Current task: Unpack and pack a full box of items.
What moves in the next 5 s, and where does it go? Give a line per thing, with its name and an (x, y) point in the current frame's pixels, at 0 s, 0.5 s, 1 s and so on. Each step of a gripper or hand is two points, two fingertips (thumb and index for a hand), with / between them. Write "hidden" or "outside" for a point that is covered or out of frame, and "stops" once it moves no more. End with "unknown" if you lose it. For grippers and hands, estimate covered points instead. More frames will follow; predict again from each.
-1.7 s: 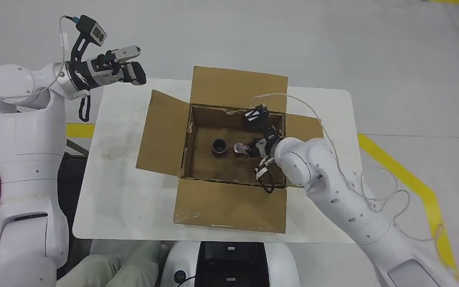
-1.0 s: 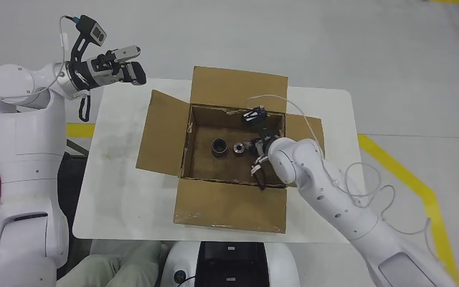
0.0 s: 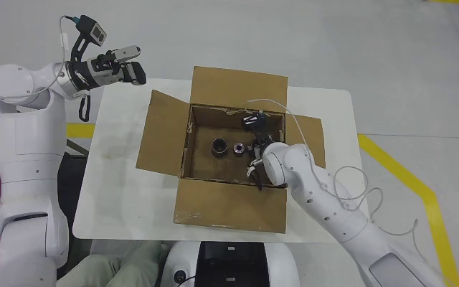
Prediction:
dark metal sleeve: (257, 147) (257, 147) (257, 146) (257, 143) (271, 141) (300, 141) (328, 141) (345, 141) (346, 143) (346, 147) (345, 149)
robot's right gripper: (246, 149)/(266, 142) (246, 148)/(263, 142) (244, 146)/(259, 140) (245, 141)/(261, 135) (251, 141)/(269, 135) (286, 136)/(306, 133) (333, 132)/(352, 135) (339, 135)/(357, 139) (339, 135)/(357, 140) (340, 139)/(356, 146) (339, 141)/(354, 148)

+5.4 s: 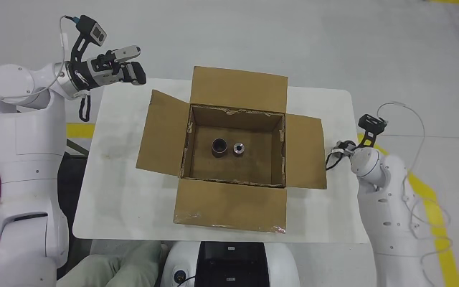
robot's right gripper: (338, 142)/(353, 150) (333, 140)/(355, 153) (342, 128)/(371, 145) (324, 116)/(362, 128) (270, 128)/(308, 124) (248, 140)/(282, 131) (253, 138)/(282, 131) (238, 143)/(274, 127) (224, 152)/(251, 133) (226, 158)/(248, 141) (225, 158)/(248, 141)

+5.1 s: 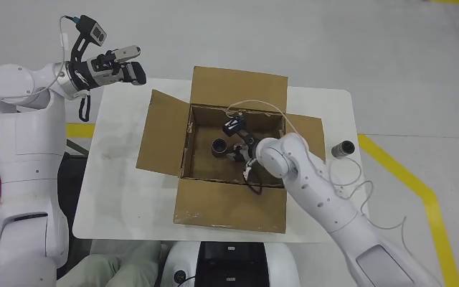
small silver metal cylinder: (239, 149) (239, 149) (240, 147) (242, 145) (248, 143) (247, 143) (264, 143) (293, 144) (319, 149) (337, 156) (344, 163)
robot's right gripper: (225, 158)/(249, 141) (229, 154)/(240, 146) (233, 149)/(240, 145) (236, 147)/(243, 141) (243, 144)/(251, 139) (241, 145)/(249, 140) (247, 145)/(255, 140) (286, 144)/(294, 141) (323, 147)/(332, 146) (340, 153)/(348, 154) (340, 159)/(347, 161)

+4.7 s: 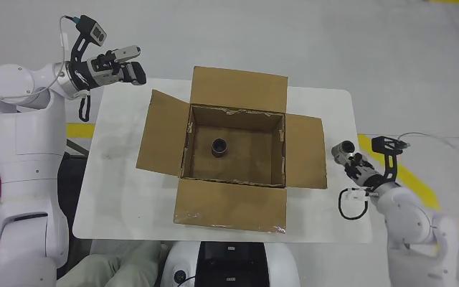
small silver metal cylinder: (344, 159) (344, 166) (342, 169) stops
robot's right gripper: (340, 155)/(347, 157) (340, 162)/(347, 164) (338, 165)/(345, 168) (337, 164)/(344, 166) (332, 163)/(347, 168) (333, 159)/(355, 167) (343, 150)/(368, 158) (322, 136)/(355, 138) (264, 140)/(291, 130) (232, 145)/(258, 131) (220, 150)/(250, 129)

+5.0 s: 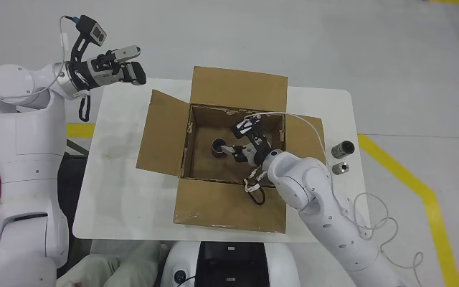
wide hollow metal sleeve: (219, 148) (219, 148) (219, 148) (219, 148) (219, 148) (219, 146) (226, 144) (244, 142) (253, 146) (253, 149) (275, 151)
robot's right gripper: (220, 150)/(250, 129) (220, 150)/(249, 129) (212, 155)/(237, 131) (207, 159)/(232, 133) (207, 157)/(226, 138) (209, 151)/(221, 140) (215, 149)/(227, 137) (235, 145)/(251, 134) (244, 152)/(260, 141) (244, 152)/(260, 141) (254, 152)/(271, 142)

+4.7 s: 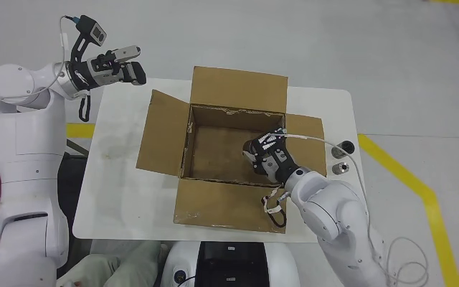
wide hollow metal sleeve: (253, 149) (290, 152) (327, 156) (338, 166) (342, 178) (342, 186) (338, 185) stops
robot's right gripper: (244, 152)/(260, 141) (269, 153)/(288, 143) (315, 154)/(334, 149) (350, 169)/(370, 168) (344, 181)/(361, 181) (333, 183)/(349, 183) (328, 181)/(344, 181) (327, 181)/(343, 181) (323, 181)/(362, 182) (327, 183)/(369, 184) (323, 183)/(361, 185)

